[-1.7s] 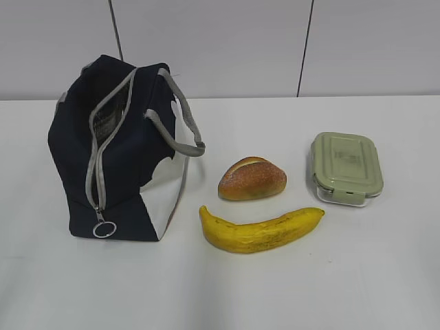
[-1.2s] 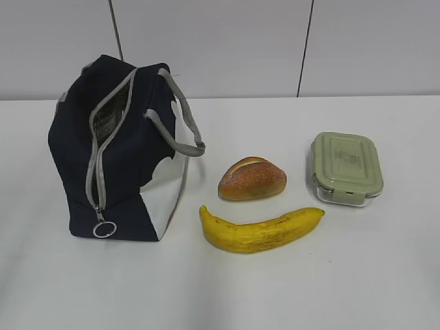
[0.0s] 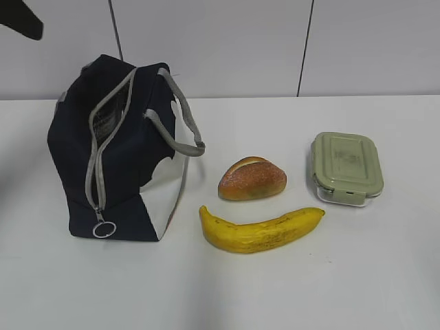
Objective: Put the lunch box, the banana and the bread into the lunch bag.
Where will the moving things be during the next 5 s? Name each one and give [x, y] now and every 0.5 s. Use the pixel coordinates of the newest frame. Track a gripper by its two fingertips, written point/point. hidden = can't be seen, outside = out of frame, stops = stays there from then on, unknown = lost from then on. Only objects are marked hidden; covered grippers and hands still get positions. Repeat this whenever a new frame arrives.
robot's left gripper: [3, 52]/[35, 34] [54, 80]/[81, 72] [76, 95]/[88, 91] [83, 93]/[83, 93] [86, 93]/[86, 93] [88, 93]/[88, 93] [89, 93]/[89, 93] [92, 93]/[92, 93] [95, 92]/[95, 92] stops
robot's right gripper: outside outside outside outside outside outside outside outside [389, 156]/[421, 163] [386, 137]/[414, 142] [396, 138]/[415, 148]

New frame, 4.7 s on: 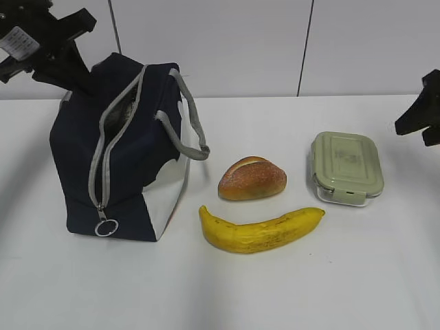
navy lunch bag: [124, 148] [124, 148] [124, 148] [124, 148] [124, 148] [124, 148] [124, 148] [130, 146] [137, 144] [138, 143] [141, 144]
lunch box with green lid: [346, 169] [346, 169] [346, 169] [346, 169] [346, 169] [346, 164] [346, 159] [333, 120] [286, 65] [222, 39] [199, 58]
robot's left gripper: [96, 92]/[96, 92] [96, 92]/[96, 92] [96, 91]/[96, 91] [96, 91]/[96, 91] [95, 92]/[95, 92] [95, 92]/[95, 92] [95, 92]/[95, 92] [106, 84]/[106, 84] [116, 83]/[116, 83] [120, 80]/[120, 80] [121, 79]/[121, 79]
robot's right gripper: [402, 136]/[427, 144] [385, 164]/[402, 174] [382, 164]/[402, 173] [370, 163]/[388, 176] [360, 167]/[374, 181] [358, 165]/[367, 176] [358, 165]/[367, 176] [361, 121]/[373, 134] [305, 62]/[316, 79] [246, 17]/[260, 38] [219, 35]/[234, 56]

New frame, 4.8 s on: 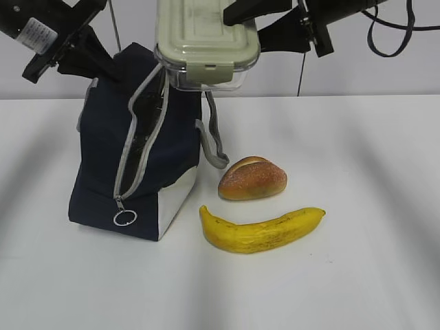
lunch box with green lid: [207, 40] [186, 85] [183, 108] [173, 119] [162, 132] [154, 139] [147, 153] [146, 158] stops
robot's right gripper: [233, 24]/[247, 46] [201, 66]/[217, 83] [202, 93]/[221, 104] [176, 107]/[199, 113] [146, 120]/[169, 127] [144, 121]/[166, 129] [140, 136]/[161, 143] [139, 135]/[165, 141] [165, 120]/[191, 118] [178, 52]/[207, 50] [233, 68]/[262, 59]

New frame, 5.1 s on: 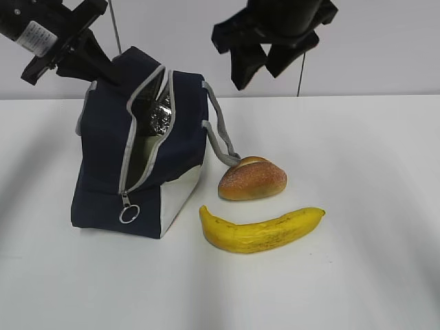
robot's right gripper: [245, 78]/[273, 67] [300, 151]/[328, 134] [302, 205]/[334, 193] [279, 185]/[315, 184] [280, 187]/[314, 206] [274, 194]/[303, 215] [266, 202]/[293, 224] [262, 213]/[288, 234] [259, 214]/[284, 235] [257, 216]/[281, 237] [257, 219]/[281, 240]

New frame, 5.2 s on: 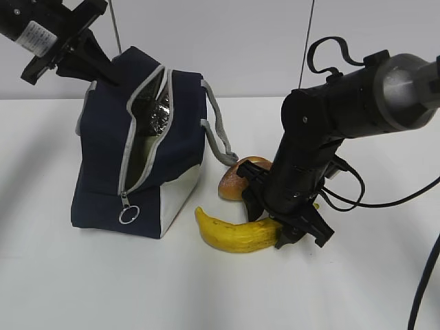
yellow banana: [255, 231] [247, 240] [256, 249] [274, 261] [264, 187] [213, 108] [164, 106] [170, 139] [169, 141] stops
robot's right gripper: [257, 219]/[281, 240] [260, 223]/[277, 236] [257, 219]/[277, 227] [276, 243]/[299, 244] [275, 159]/[299, 157] [213, 70]/[235, 70] [168, 81]/[188, 84] [178, 120]/[195, 118] [174, 121]/[201, 118] [175, 99]/[204, 93] [210, 86]/[240, 77]

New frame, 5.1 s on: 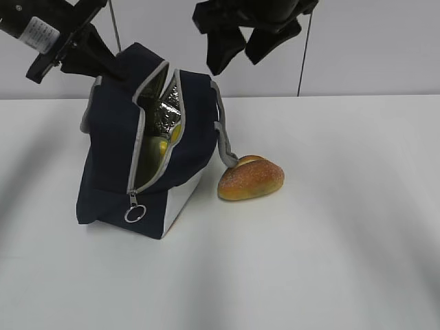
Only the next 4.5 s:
yellow banana: [166, 143] [166, 143] [166, 143] [166, 143] [166, 143] [166, 143] [166, 143] [166, 143] [161, 155] [155, 166]
robot's right gripper: [221, 70]/[252, 60] [282, 97]/[315, 81] [310, 161]/[345, 161] [272, 147]/[297, 170] [265, 163]/[287, 189] [257, 157]/[273, 183] [255, 148]/[270, 176] [254, 150]/[269, 177] [248, 164]/[263, 191] [249, 164]/[259, 186]

